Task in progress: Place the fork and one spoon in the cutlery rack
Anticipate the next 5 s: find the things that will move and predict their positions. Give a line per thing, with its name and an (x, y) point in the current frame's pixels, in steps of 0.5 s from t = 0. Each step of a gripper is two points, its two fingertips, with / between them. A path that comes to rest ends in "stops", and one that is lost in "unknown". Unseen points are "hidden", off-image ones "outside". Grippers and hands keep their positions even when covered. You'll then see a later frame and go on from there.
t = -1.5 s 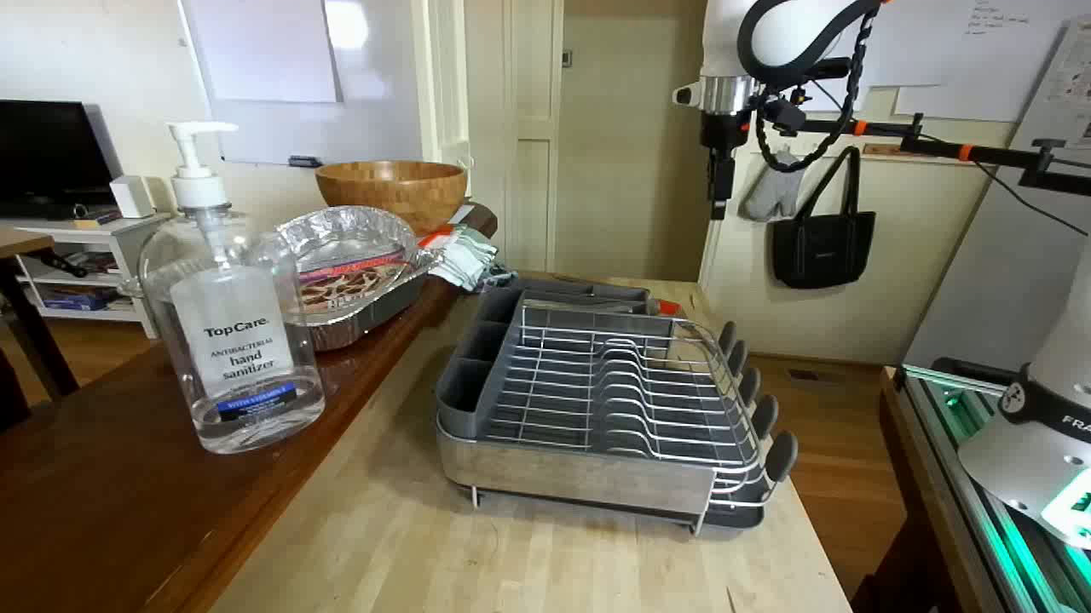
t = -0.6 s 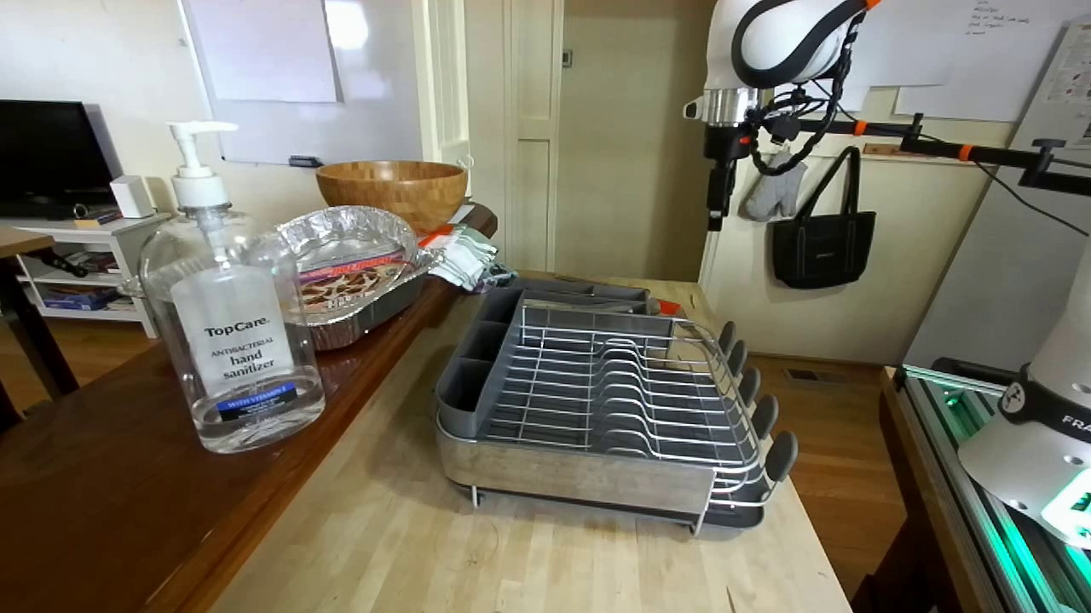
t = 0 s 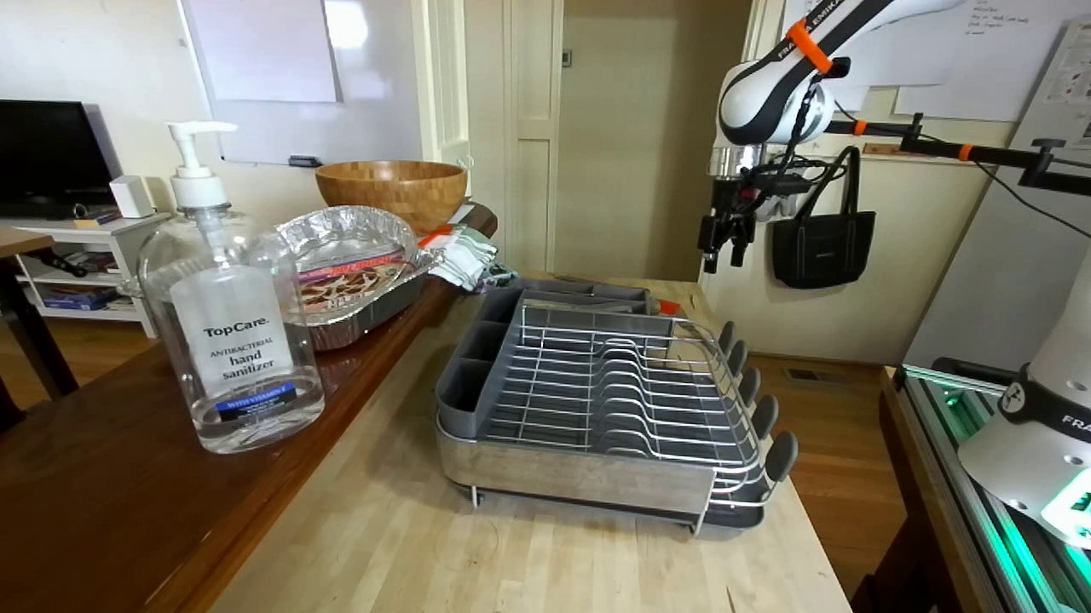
metal fork: (704, 335) (704, 335) (704, 335) (704, 335) (704, 335) (704, 335) (704, 335) (704, 335) (705, 335) (712, 322) (709, 292)
gripper: (735, 267)/(711, 274) (745, 300)/(715, 303) (751, 304)/(721, 308) (734, 301)/(706, 306) (718, 300)/(688, 308) (714, 304)/(681, 310) (711, 320)/(675, 324) (711, 332)/(684, 333) (699, 335)/(695, 335) (699, 324)/(695, 324) (710, 283)/(707, 284)

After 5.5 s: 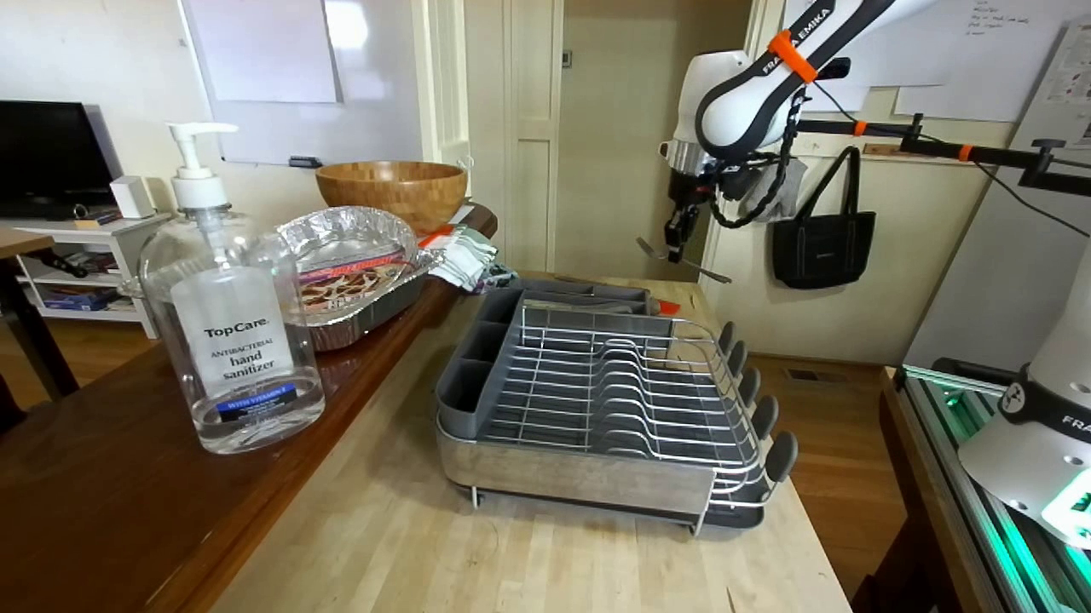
metal fork: (682, 262) (676, 261) (632, 264) (617, 278) (602, 293) (588, 306) hidden hidden hidden hidden hidden
gripper: (675, 260)/(674, 262) (672, 260)/(671, 261) (627, 262)/(626, 264) (602, 308)/(602, 310) (592, 318)/(591, 322) (586, 296)/(580, 316) (607, 275)/(602, 300) (660, 292)/(664, 315) (700, 330)/(709, 355) stops

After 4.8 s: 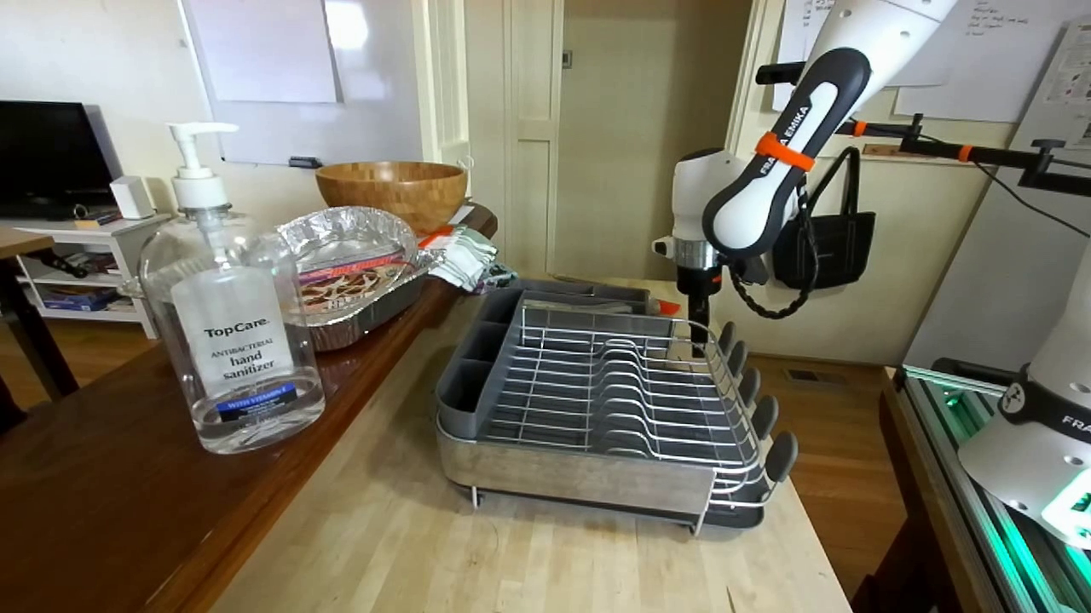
metal spoon: (685, 339) (685, 339) (685, 339) (685, 339) (685, 339) (685, 339) (685, 339) (685, 339) (685, 339) (686, 338) (702, 313)
gripper: (696, 332)/(698, 356) (698, 327)/(708, 350) (706, 282)/(715, 301) (698, 283)/(707, 302) (698, 283)/(707, 302) (702, 290)/(711, 309) (709, 308)/(714, 330) (690, 318)/(694, 338) (686, 331)/(689, 345) (684, 339)/(684, 342) (701, 319)/(702, 321)

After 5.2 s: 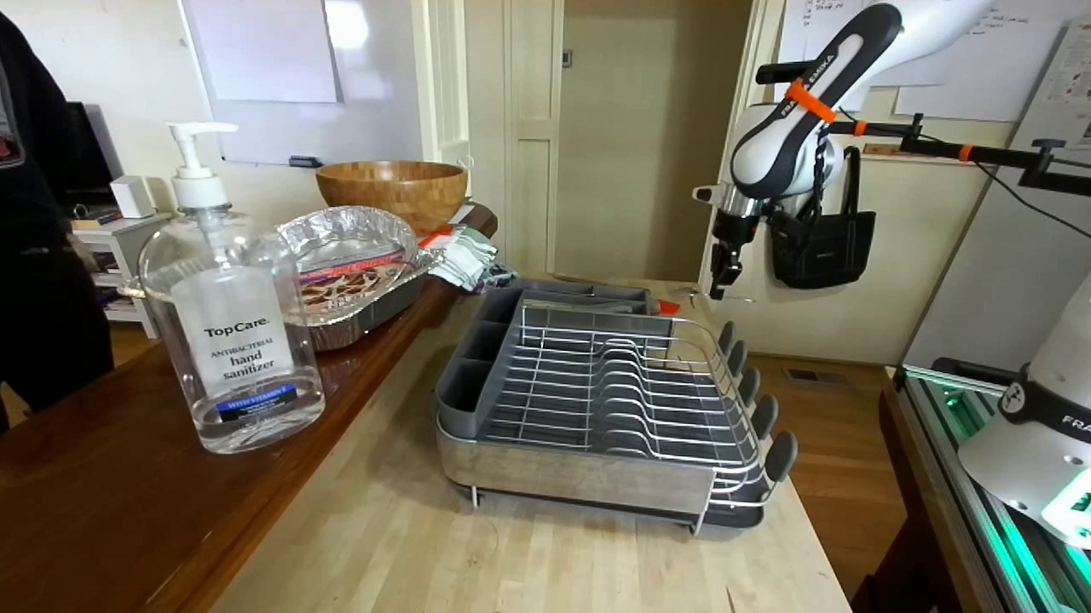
metal spoon: (713, 295) (689, 245) (668, 241) (638, 248) (610, 283) (604, 303) hidden hidden hidden hidden hidden
gripper: (714, 298)/(715, 299) (693, 246)/(694, 248) (662, 243)/(663, 244) (642, 251)/(643, 252) (614, 285)/(614, 287) (609, 308)/(610, 310) (600, 309)/(600, 311) (596, 307)/(596, 315) (614, 241)/(609, 259) (654, 230)/(651, 246) (675, 259)/(678, 274)

